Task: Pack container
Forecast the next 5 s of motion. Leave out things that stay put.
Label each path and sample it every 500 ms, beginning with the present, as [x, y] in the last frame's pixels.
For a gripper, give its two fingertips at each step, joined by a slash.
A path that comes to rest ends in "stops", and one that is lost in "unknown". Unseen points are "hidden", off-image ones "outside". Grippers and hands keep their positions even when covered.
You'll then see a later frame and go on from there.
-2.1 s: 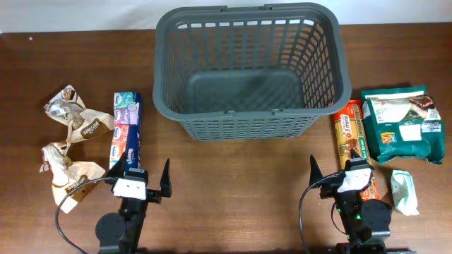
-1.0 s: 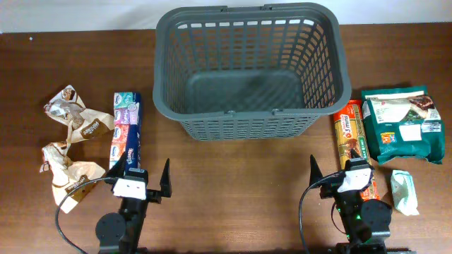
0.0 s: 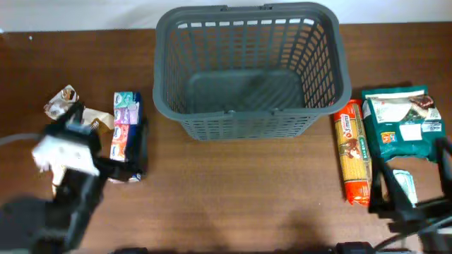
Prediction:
robot's left gripper: [90, 102]/[144, 115] [90, 102]/[143, 114] [96, 116]/[139, 122] [89, 120]/[130, 122] [88, 119]/[129, 121] [88, 118]/[129, 121] [88, 118]/[129, 121] [88, 118]/[129, 120] stops
robot's right gripper: [375, 151]/[433, 137] [409, 158]/outside [433, 167]/outside [425, 160]/outside [411, 98]/outside [445, 105]/outside [418, 107]/[451, 120] [390, 106]/[423, 109] [374, 115]/[405, 116] [349, 145]/[388, 135] [357, 187]/[402, 182]

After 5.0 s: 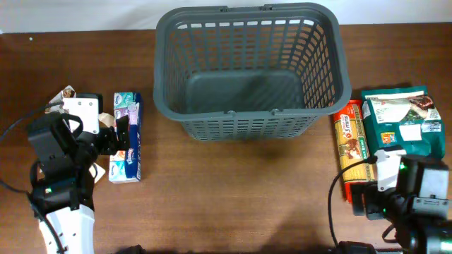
robot's right gripper: [357, 187]/[402, 182] [348, 171]/[389, 166] [334, 153]/[371, 147] [328, 152]/[362, 147] [348, 151]/[382, 153] [343, 153]/[376, 154] [348, 141]/[382, 141] [329, 137]/[361, 133] [329, 141]/[362, 136] [333, 148]/[365, 146] [349, 137]/[352, 137]

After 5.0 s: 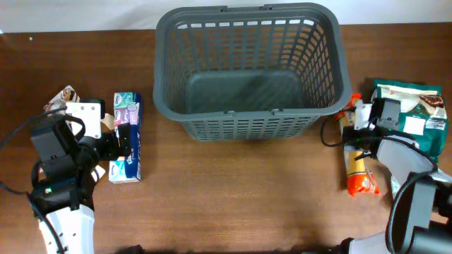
orange spaghetti packet: [356, 145] [379, 101] [392, 65] [360, 55] [299, 57] [276, 63] [268, 85] [250, 116] stops
robot's right gripper: [349, 137]/[352, 137] [352, 136]/[355, 136] [415, 41]/[420, 41] [359, 32]/[363, 30] [276, 62]/[278, 59] [267, 49]/[269, 46] [258, 65]/[282, 36] [279, 31]/[312, 4] [447, 32]/outside [443, 93]/outside [426, 90]/outside

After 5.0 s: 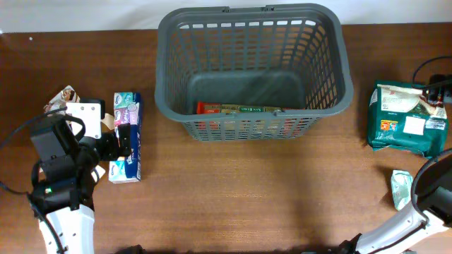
green coffee bag: [408, 119] [408, 118] [406, 116] [402, 112] [400, 109] [397, 109] [404, 102] [421, 69] [422, 33] [406, 6] [326, 29]
robot's left gripper: [89, 126]/[128, 126] [89, 126]/[128, 126] [91, 127]/[129, 127] [91, 127]/[129, 127] [91, 128]/[129, 127] [91, 128]/[129, 127] [91, 128]/[129, 127] [91, 128]/[129, 127] [92, 128]/[130, 127] [98, 132]/[133, 130] [97, 129]/[133, 128]
robot's right gripper: [425, 91]/outside [418, 110]/[451, 114] [419, 114]/[450, 122] [412, 107]/[431, 113] [413, 107]/[413, 107] [413, 104]/[413, 104] [425, 90]/[425, 90] [439, 58]/[439, 58] [431, 1]/[431, 1] outside outside

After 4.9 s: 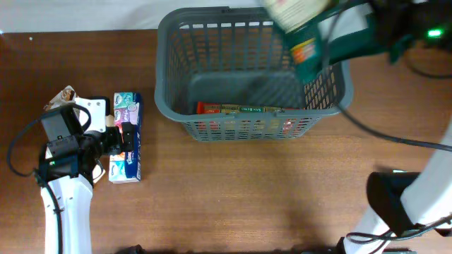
green coffee bag: [333, 25] [275, 58] [256, 72] [260, 79] [264, 85] [268, 92] stops
robot's right gripper: outside [278, 34]/[278, 34] [253, 55]/[281, 31] [275, 50]/[312, 29] [437, 61]/outside [436, 141]/outside [382, 181]/[413, 212] [367, 185]/[406, 209] [418, 184]/[451, 222] [435, 194]/[447, 235] [421, 166]/[446, 198]

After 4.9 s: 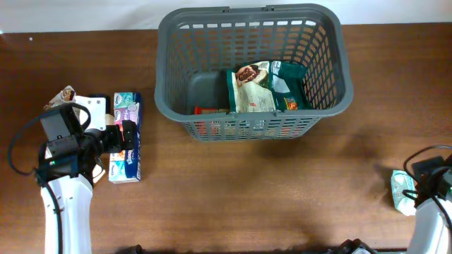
robot's right gripper: [431, 171]/[448, 207] [407, 169]/[442, 192] [394, 183]/[435, 189] [389, 186]/[429, 187] [381, 183]/[418, 182] [379, 180]/[415, 180] [389, 186]/[427, 191] [396, 186]/[419, 191] [408, 182]/[410, 183] [446, 121]/[448, 121] outside

